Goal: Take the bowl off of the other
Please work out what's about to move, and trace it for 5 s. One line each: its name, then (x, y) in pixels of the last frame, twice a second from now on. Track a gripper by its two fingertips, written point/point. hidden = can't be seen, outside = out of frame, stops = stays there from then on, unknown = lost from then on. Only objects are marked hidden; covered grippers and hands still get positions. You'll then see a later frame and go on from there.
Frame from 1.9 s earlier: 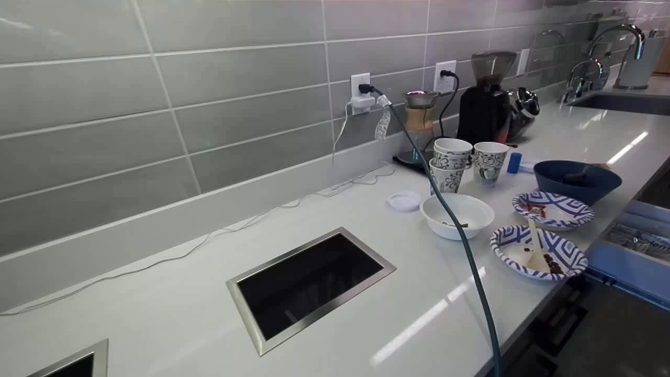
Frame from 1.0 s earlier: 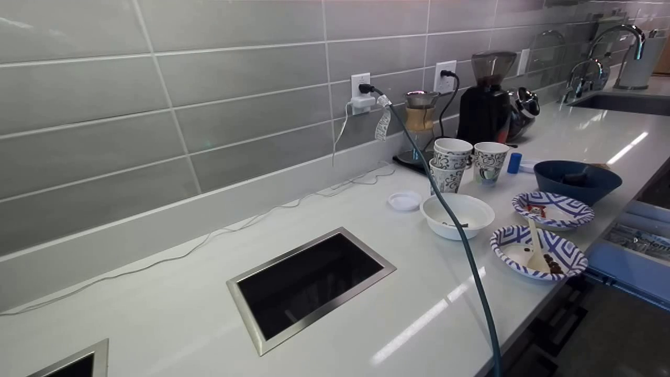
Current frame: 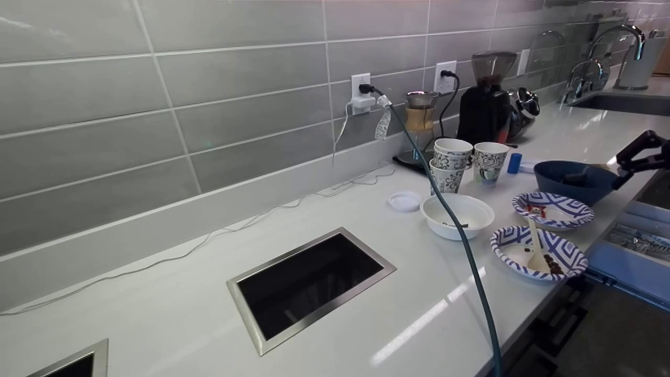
blue patterned paper bowl with red scraps: (553, 210) (553, 210) (553, 210) (548, 210) (544, 209) (543, 208) (542, 208) stops
empty blue patterned paper bowl: (553, 213) (553, 213) (553, 213) (548, 212) (544, 211) (543, 210) (542, 210) stops
gripper: outside/(615, 188) (667, 211)/(610, 188) (637, 212)/(589, 188) (595, 215)/(564, 196) (583, 214)/(563, 203) (586, 214)/(564, 202) (582, 210)/(567, 202) (582, 212)/(569, 205) (579, 213)/(571, 208) (576, 210)/(573, 209) (573, 205)/(572, 204)

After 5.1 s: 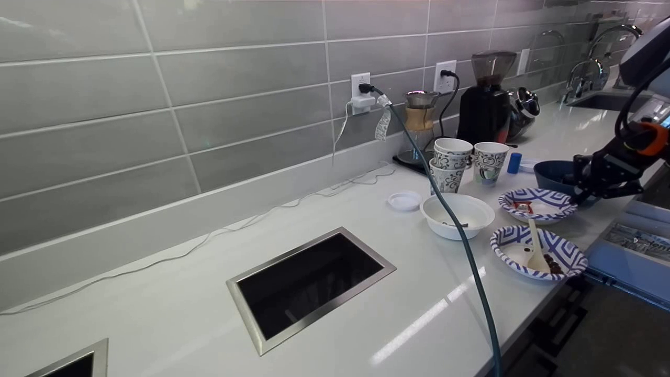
blue patterned paper bowl with red scraps: (537, 205) (537, 204) (537, 200) (541, 183) (560, 144) (574, 125) (580, 122) (582, 127) (585, 136) (588, 145) (584, 150)
gripper: (573, 204)/(572, 204) (572, 197)/(571, 197) (570, 192)/(569, 191) (575, 178)/(575, 177) (598, 139)/(598, 139) (613, 114)/(613, 113) (613, 116)/(613, 115) (611, 121)/(611, 121) (616, 135)/(616, 135) (617, 146)/(617, 145) (604, 146)/(604, 146)

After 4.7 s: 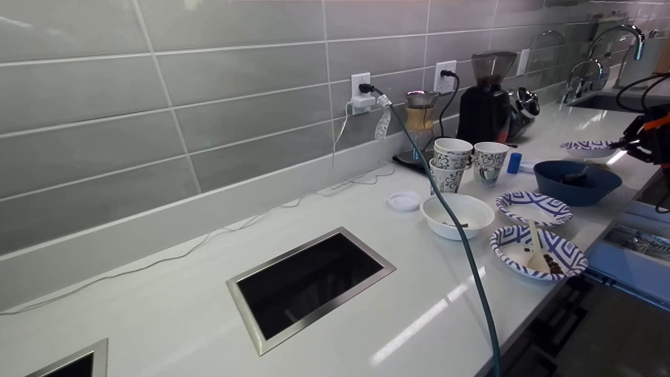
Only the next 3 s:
blue patterned paper bowl with red scraps: (589, 149) (579, 152) (571, 155) stops
gripper: (612, 146)/(612, 146) (597, 148)/(597, 148) (596, 153)/(593, 142) (621, 144)/(603, 121) (617, 110)/(590, 87) (637, 75)/(603, 57) outside

